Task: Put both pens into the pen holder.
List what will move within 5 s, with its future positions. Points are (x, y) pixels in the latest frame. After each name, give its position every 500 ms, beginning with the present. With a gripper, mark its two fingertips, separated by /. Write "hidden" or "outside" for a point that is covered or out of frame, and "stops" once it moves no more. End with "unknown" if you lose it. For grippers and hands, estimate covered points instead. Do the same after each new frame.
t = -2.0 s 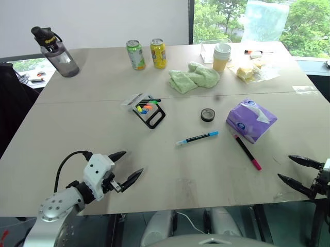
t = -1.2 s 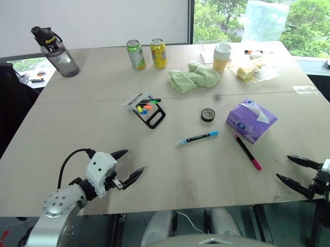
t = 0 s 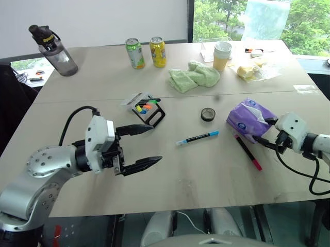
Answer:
purple tissue pack: (251, 120) (252, 102) (244, 63) (233, 73) (233, 73) (233, 73) (230, 72) (234, 72) (235, 73) (237, 73) (237, 75)
black tape roll: (208, 115) (208, 115) (206, 114) (204, 113) (205, 113) (204, 90) (205, 75) (205, 98) (200, 115) (193, 122) (192, 123)
left gripper: (154, 127)/(162, 157) (157, 128)/(168, 156) (163, 125)/(172, 152) (160, 126)/(171, 151) (156, 125)/(168, 149) (149, 123)/(164, 144) (150, 122)/(165, 142) (152, 122)/(166, 143) (159, 120)/(172, 143) (165, 119)/(177, 141) (166, 121)/(175, 145)
right gripper: (265, 120)/(252, 136) (263, 109)/(255, 112) (249, 75)/(242, 82) (227, 94)/(221, 103) (209, 106)/(205, 112) (204, 86)/(201, 92) (205, 65)/(202, 74) (237, 108)/(229, 119) (252, 135)/(240, 145) (253, 151)/(239, 158) (249, 156)/(243, 159)

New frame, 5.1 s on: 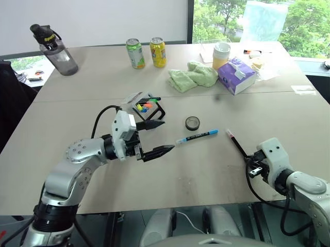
pink and black pen: (241, 149) (227, 137) (209, 122) (199, 115) (197, 118) (179, 108) (173, 101) (162, 99) (151, 104) (147, 104) (144, 104)
left gripper: (166, 122)/(175, 146) (169, 116)/(179, 133) (173, 104)/(185, 110) (178, 97)/(190, 97) (189, 102)/(193, 103) (191, 101)/(194, 106) (182, 98)/(184, 104) (170, 96)/(173, 101) (157, 97)/(162, 104) (151, 87)/(167, 110) (166, 117)/(180, 141)
right gripper: (249, 156)/(244, 158) (236, 144)/(232, 147) (220, 130)/(217, 133) (211, 122)/(207, 129) (222, 122)/(213, 137) (252, 121)/(242, 137) (252, 122)/(244, 140) (251, 121)/(242, 139) (249, 120)/(240, 137) (244, 121)/(235, 139) (231, 122)/(222, 137)

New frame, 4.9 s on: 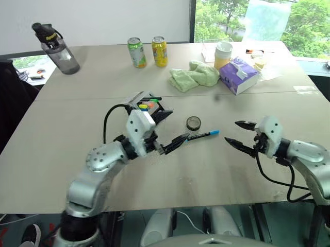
blue and black pen: (199, 137) (196, 136) (200, 140) (205, 119) (192, 113) (189, 111) (184, 103) (175, 90) (156, 95) (159, 102) (153, 99)
left gripper: (173, 111)/(189, 134) (139, 142)/(145, 168) (136, 138)/(142, 166) (146, 100)/(158, 113) (175, 97)/(181, 98) (183, 102)/(188, 102) (183, 98)/(187, 100) (181, 88)/(184, 93) (162, 92)/(164, 98) (166, 99)/(168, 105) (156, 82)/(167, 102)
right gripper: (235, 122)/(224, 137) (216, 120)/(211, 137) (209, 136)/(207, 142) (214, 123)/(212, 127) (204, 120)/(202, 125) (203, 117)/(200, 124) (223, 110)/(216, 125) (249, 109)/(241, 126) (239, 108)/(232, 127) (239, 111)/(232, 129) (240, 113)/(233, 132)

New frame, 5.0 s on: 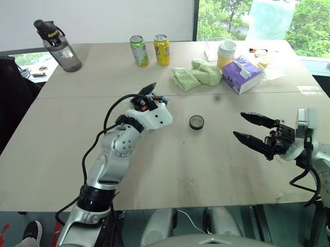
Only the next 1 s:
left gripper: (156, 82)/(167, 102) (149, 80)/(165, 101) (151, 128)/(168, 144)
right gripper: (240, 113)/(233, 132) (243, 118)/(237, 137) (243, 137)/(233, 152)

